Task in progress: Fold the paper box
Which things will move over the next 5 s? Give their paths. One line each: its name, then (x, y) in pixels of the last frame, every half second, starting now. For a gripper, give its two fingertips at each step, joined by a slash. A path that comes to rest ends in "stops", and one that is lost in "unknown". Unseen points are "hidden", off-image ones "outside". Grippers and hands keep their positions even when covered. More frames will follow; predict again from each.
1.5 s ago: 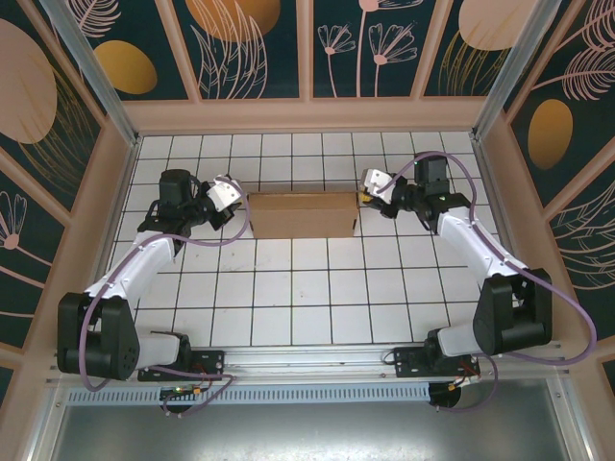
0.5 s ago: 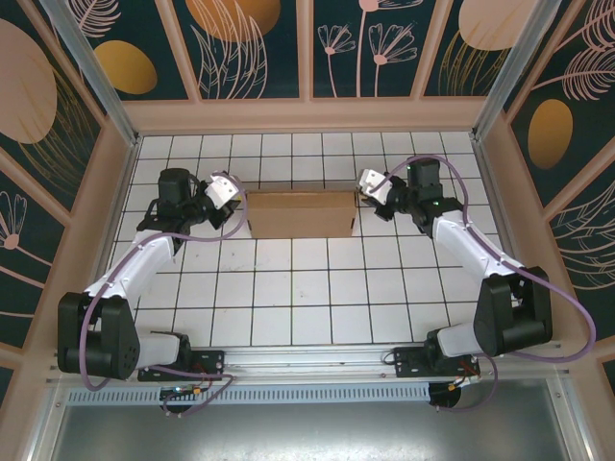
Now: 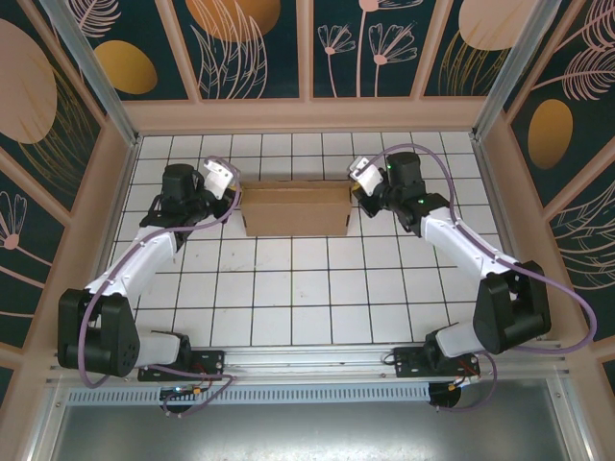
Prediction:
brown cardboard box: (296, 208) (297, 206) (298, 204) (299, 206) (300, 216) (301, 220) (301, 220) (301, 219) (302, 209) (303, 196) (305, 193)
robot's left gripper: (240, 190)/(241, 190) (243, 186)/(243, 186) (243, 186)/(243, 186) (244, 186)/(244, 186) (243, 191)/(244, 191) (243, 196)/(243, 196) (243, 194)/(243, 194) (243, 194)/(243, 194) (244, 194)/(244, 194) (244, 197)/(244, 197) (249, 199)/(250, 199)
robot's right gripper: (354, 188)/(354, 188) (357, 181)/(357, 181) (354, 177)/(354, 177) (354, 182)/(354, 182) (353, 183)/(353, 183) (354, 181)/(367, 179) (305, 216)/(307, 215) (300, 233)/(300, 233) (304, 217)/(304, 217) (307, 217)/(307, 217) (307, 210)/(307, 210)

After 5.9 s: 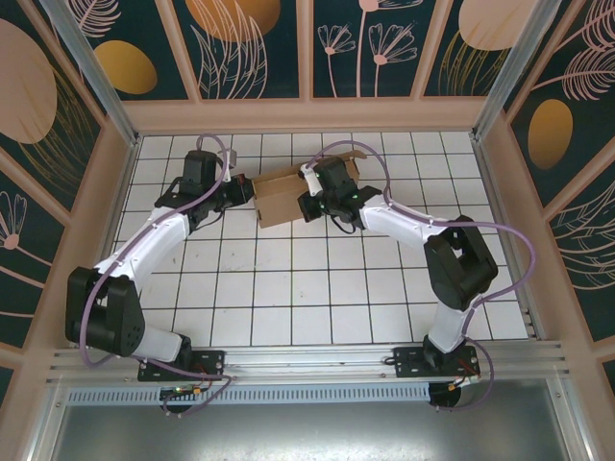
robot's right gripper: (302, 202)/(302, 202) (301, 199)/(301, 199) (300, 200)/(301, 200) (300, 201)/(300, 201) (300, 201)/(300, 201) (299, 201)/(299, 201) (294, 199)/(300, 197) (368, 146)/(379, 141) (383, 177)/(392, 165) (369, 170)/(374, 159) (368, 165)/(369, 164)

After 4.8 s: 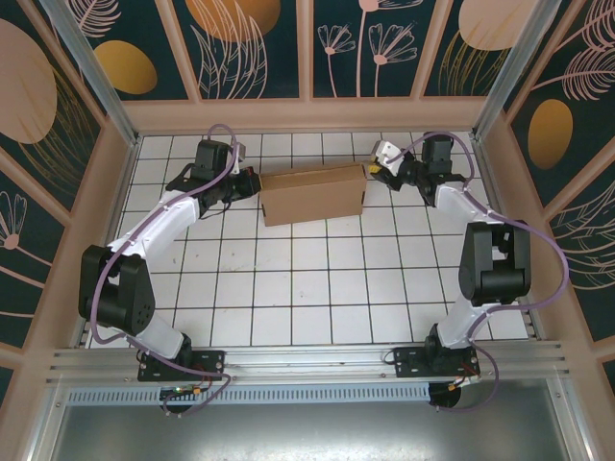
brown cardboard box: (313, 194) (312, 192) (310, 188) (311, 187) (307, 198) (304, 209) (303, 211) stops
robot's left gripper: (258, 184)/(258, 184) (258, 184)/(258, 184) (256, 183)/(256, 183) (255, 183)/(256, 183) (253, 182)/(253, 182) (250, 192)/(250, 192) (246, 194)/(246, 194) (249, 195)/(249, 195) stops
robot's right gripper: (369, 167)/(371, 161) (367, 163)/(367, 163) (362, 157)/(362, 157) (359, 150)/(359, 150) (359, 178)/(359, 178) (358, 192)/(358, 192) (353, 190)/(353, 191) (360, 201)/(360, 201) (361, 204)/(361, 204) (361, 207)/(361, 207) (351, 206)/(363, 206)

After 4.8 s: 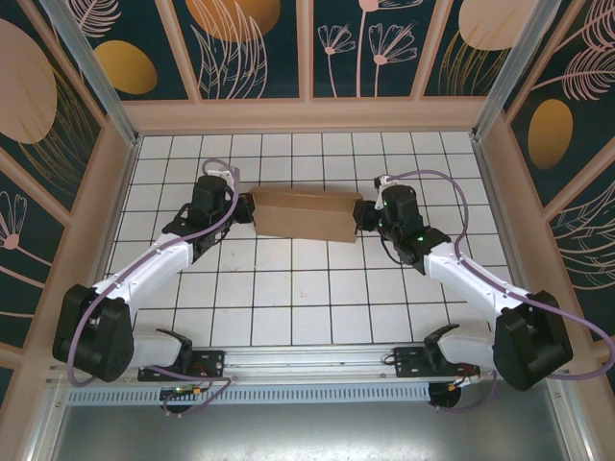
robot's left gripper: (250, 199)/(251, 199) (249, 199)/(250, 199) (250, 199)/(250, 199) (246, 204)/(253, 203) (242, 186)/(253, 185) (248, 192)/(255, 191) (251, 193)/(252, 193) (250, 194)/(255, 192) (251, 193)/(254, 192) (252, 197)/(252, 197) (254, 235)/(254, 235)
robot's right gripper: (357, 206)/(363, 206) (350, 194)/(356, 193) (333, 186)/(334, 186) (329, 197)/(330, 197) (328, 195)/(330, 194) (328, 196)/(330, 196) (328, 197)/(330, 196) (323, 200)/(334, 196) (358, 196)/(370, 196) (358, 205)/(360, 205) (361, 234)/(364, 234)

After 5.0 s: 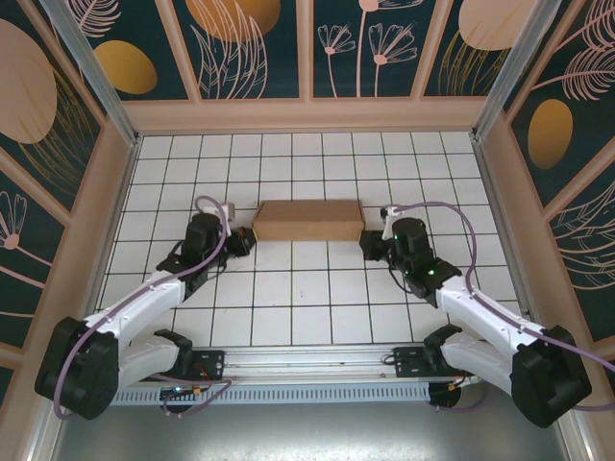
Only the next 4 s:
brown cardboard box: (308, 220) (310, 228) (311, 219) (311, 197) stops
robot's left gripper: (254, 233)/(254, 233) (253, 249)/(264, 246) (263, 226)/(268, 224) (259, 201)/(266, 198) (204, 165)/(236, 158) (167, 216)/(202, 212) (167, 207)/(201, 204) stops
robot's right gripper: (361, 233)/(364, 233) (359, 245)/(372, 246) (356, 221)/(363, 222) (351, 201)/(359, 203) (360, 161)/(391, 164) (392, 182)/(427, 182) (413, 216)/(445, 220) (415, 203)/(447, 206) (413, 205)/(445, 209)

